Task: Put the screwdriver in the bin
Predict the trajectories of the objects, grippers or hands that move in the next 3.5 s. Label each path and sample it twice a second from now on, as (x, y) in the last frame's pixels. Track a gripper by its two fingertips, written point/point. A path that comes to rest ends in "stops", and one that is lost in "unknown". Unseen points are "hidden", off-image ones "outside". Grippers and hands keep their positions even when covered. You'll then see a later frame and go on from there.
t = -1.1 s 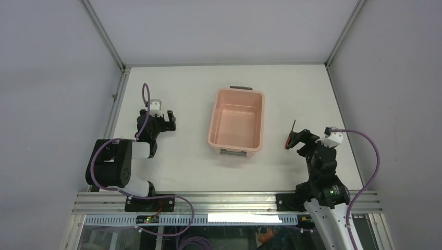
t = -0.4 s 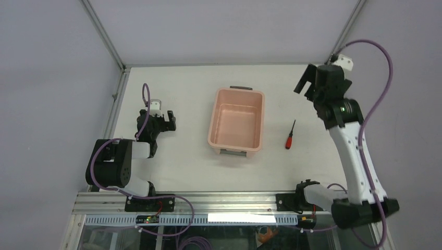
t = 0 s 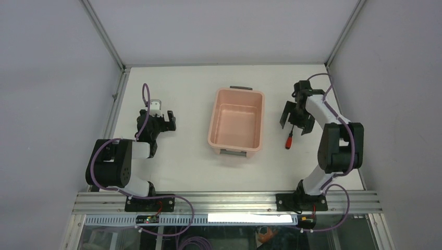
red-handled screwdriver: (291, 135) (291, 131) (302, 100) (279, 107) (245, 125) (235, 133) stops
robot's right gripper: (284, 127)/(301, 133) (289, 139)/(289, 139) (299, 106)/(301, 107) (247, 100)/(250, 101) (231, 125)/(234, 125) (233, 140)/(238, 140) (226, 123)/(246, 122) (265, 101)/(287, 103)

